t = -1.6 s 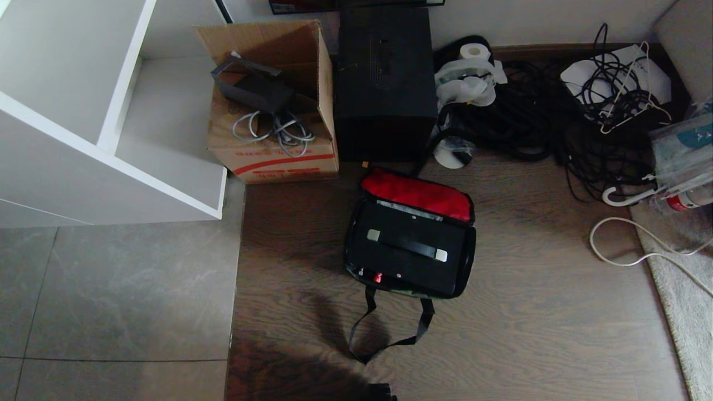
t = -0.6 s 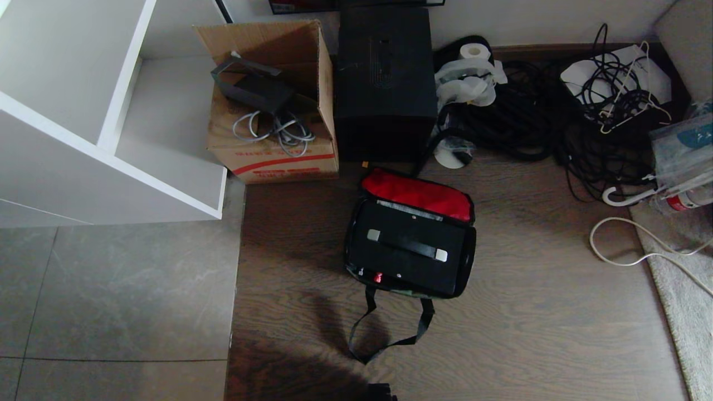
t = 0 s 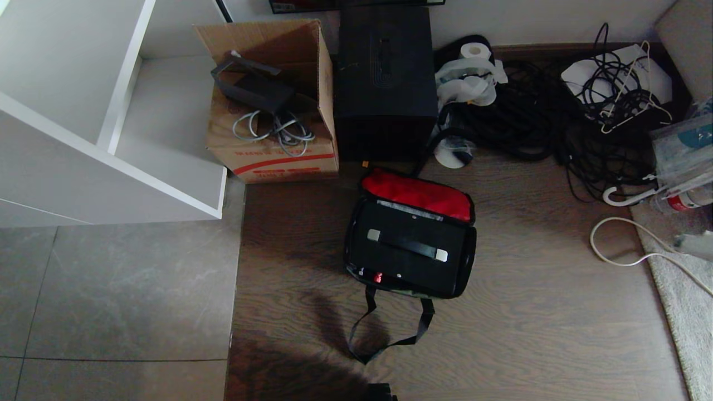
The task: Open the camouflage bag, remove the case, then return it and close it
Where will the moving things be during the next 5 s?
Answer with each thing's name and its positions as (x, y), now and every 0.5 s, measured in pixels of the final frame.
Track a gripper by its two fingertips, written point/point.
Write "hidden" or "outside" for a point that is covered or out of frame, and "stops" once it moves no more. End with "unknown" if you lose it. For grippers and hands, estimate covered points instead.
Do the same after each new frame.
robot's right gripper: (690, 236)/(691, 237) (555, 219)/(556, 219) (510, 216)/(528, 231) (489, 176)/(506, 203) (454, 185)/(470, 214) (448, 185)/(464, 214) (456, 173)/(471, 202) (461, 182)/(469, 197) (466, 189)/(467, 190) stops

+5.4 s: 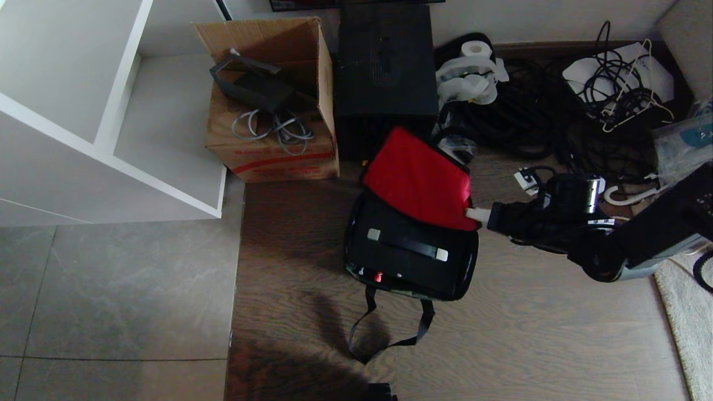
camouflage bag with red-lined lid: (412, 219) (410, 228) (408, 236) (405, 244) (405, 244) (405, 244) (405, 244) (405, 244) (405, 243) (404, 243) (408, 247)
robot's right gripper: (464, 210)/(465, 210) (464, 229)/(464, 229) (461, 259)/(468, 256) (487, 278)/(493, 269) (518, 277)/(523, 276) (475, 251)/(502, 262) (446, 261)/(476, 275) (435, 271)/(468, 283) (428, 264)/(458, 277) (441, 271)/(448, 273) (460, 274)/(461, 275)

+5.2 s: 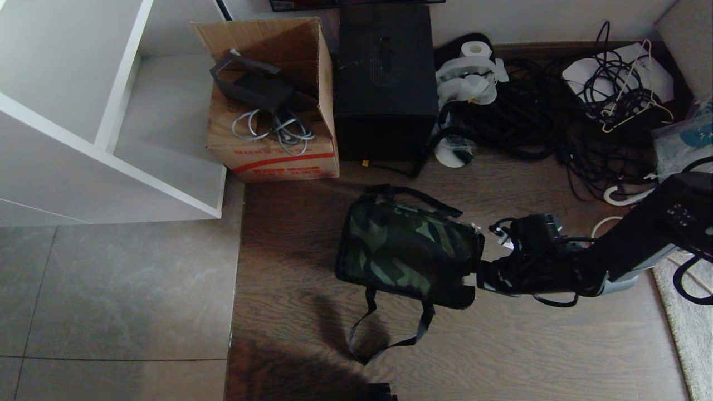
camouflage bag with red-lined lid: (410, 248) (409, 248) (409, 248) (409, 248) (409, 248) (409, 248) (409, 248) (409, 248) (409, 248) (408, 253) (405, 265)
robot's right gripper: (463, 282)/(464, 283) (459, 286)/(467, 287) (458, 290)/(481, 291) (498, 311)/(518, 311) (580, 339)/(581, 338) outside outside outside stops

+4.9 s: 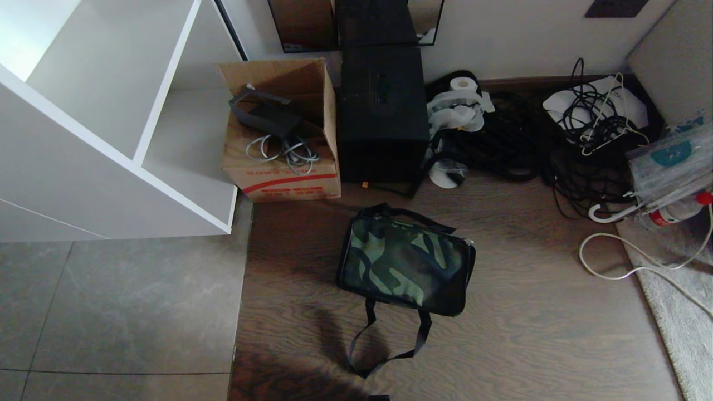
camouflage bag with red-lined lid: (405, 262) (403, 275) (402, 288) (400, 303) (399, 319) (399, 336) (399, 352) (399, 358) stops

